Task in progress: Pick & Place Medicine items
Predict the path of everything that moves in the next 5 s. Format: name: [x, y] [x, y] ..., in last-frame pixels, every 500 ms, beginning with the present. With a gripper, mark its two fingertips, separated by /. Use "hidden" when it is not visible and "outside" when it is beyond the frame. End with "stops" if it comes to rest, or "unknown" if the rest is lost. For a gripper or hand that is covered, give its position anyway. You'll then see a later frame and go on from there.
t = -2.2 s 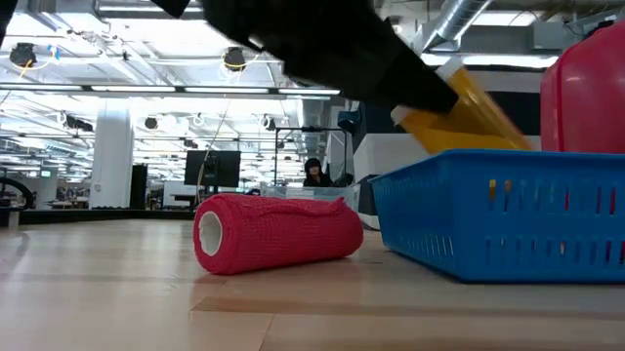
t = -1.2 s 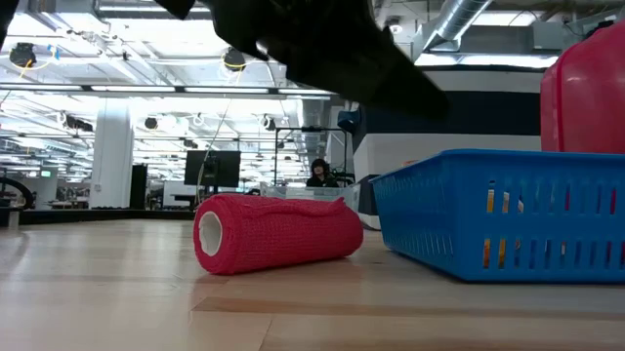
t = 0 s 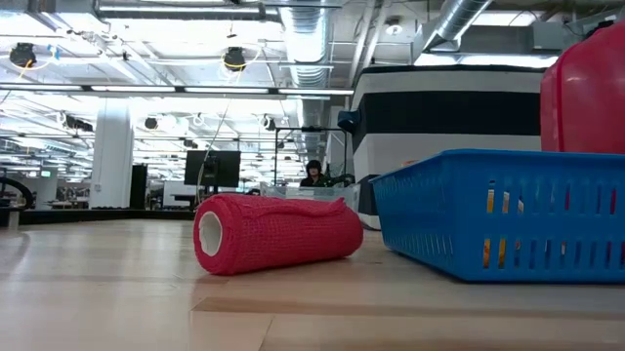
robot's right gripper: outside outside [384, 17]/[412, 31] [417, 113]/[450, 110] [426, 160]/[461, 155] [434, 191]/[467, 183] [442, 194]/[473, 185] [436, 198]/[476, 186] [452, 227]/[492, 213] [449, 225]/[482, 215] [450, 225]/[481, 215]

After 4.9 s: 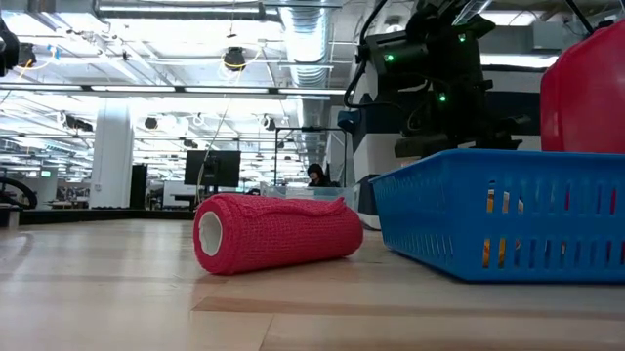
amber pill bottle with white cap: hidden hidden hidden hidden [470, 66] [507, 130] [544, 193] [566, 231] stops
robot's left gripper: outside outside outside outside outside outside outside outside [99, 59]/outside [217, 160]/[146, 210] [248, 173]/[187, 213]
robot's right gripper: [450, 225]/[481, 215] [452, 225]/[480, 216] [458, 220]/[484, 211] [421, 137]/[453, 141] [428, 85]/[475, 110] [423, 101]/[467, 125] [410, 49]/[449, 79] outside/[513, 42] outside outside outside

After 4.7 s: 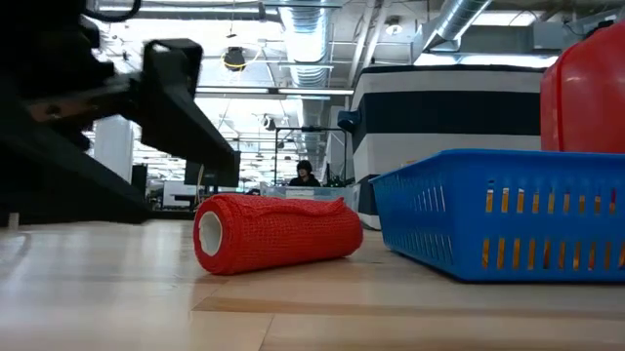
red bandage roll: [278, 233] [278, 233] [281, 232] [283, 232] [282, 229] [286, 219] [373, 235] [386, 236] stops
dark blue bandage roll: hidden hidden hidden hidden hidden [287, 223] [287, 223] [287, 223] [286, 196] [283, 127] [280, 58]
robot's left gripper: [233, 161]/[164, 208] [253, 178]/[199, 217] [261, 186]/[225, 213] [250, 196]/[237, 205] [241, 199]/[241, 199] [197, 191]/[177, 205] [235, 151]/[166, 204] [289, 168]/[277, 190] [269, 214]/[273, 226] [265, 221]/[269, 228] [264, 87]/[267, 87]

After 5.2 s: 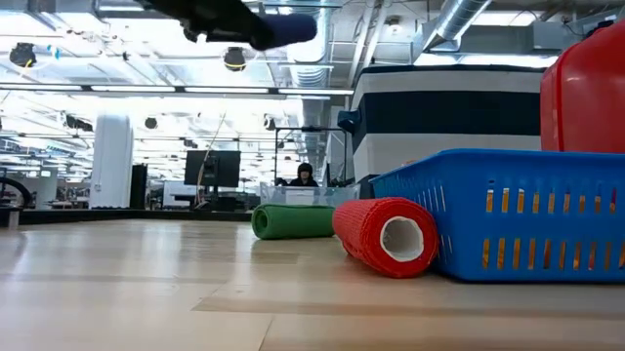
dark blue bandage roll: [278, 30] [273, 90] [296, 150] [309, 170] hidden hidden hidden hidden hidden hidden [300, 213]
green bandage roll: [297, 221] [297, 221] [297, 221] [297, 221] [297, 221] [297, 221] [297, 221] [297, 221] [297, 221] [299, 201] [300, 149]
robot's left gripper: [264, 38]/[270, 36] [258, 96]/[262, 91] [293, 148]/[298, 143] [295, 171]/[299, 167] [295, 168]/[302, 161] [273, 128]/[258, 107] [265, 161]/[246, 153] [292, 217]/[294, 220] [293, 226]/[298, 228] [296, 221]/[298, 223] [292, 139]/[295, 140]

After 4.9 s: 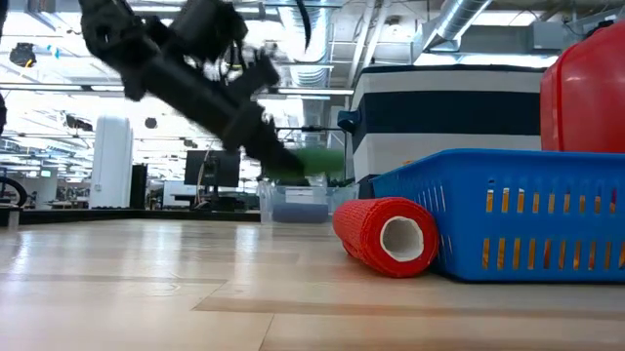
green bandage roll: [305, 163] [279, 95] [304, 156] [299, 183] hidden hidden hidden hidden hidden hidden hidden
robot's left gripper: [299, 168]/[302, 169] [276, 95]/[281, 93] [300, 155]/[304, 155] [294, 165]/[303, 166] [301, 161]/[305, 161] [273, 170]/[241, 170] [306, 184]/[264, 181] [347, 225]/[304, 218] [345, 222]/[308, 216] [342, 223]/[326, 222] [333, 222]/[333, 222]

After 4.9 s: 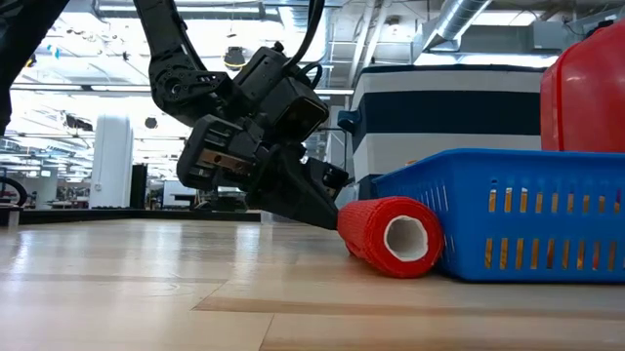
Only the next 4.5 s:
red bandage roll: [391, 236] [358, 234] [341, 236] [348, 236] [346, 236] [345, 236] [344, 237] [334, 224] [312, 192] [284, 161]
robot's left gripper: [335, 222]/[334, 222] [296, 247]/[296, 247] [254, 140]/[232, 138] [295, 153]/[212, 189] [352, 189]/[275, 231] [363, 194]/[292, 231] [346, 206]/[288, 229] [327, 216]/[289, 229] [307, 215]/[300, 217] [273, 146]/[269, 147]

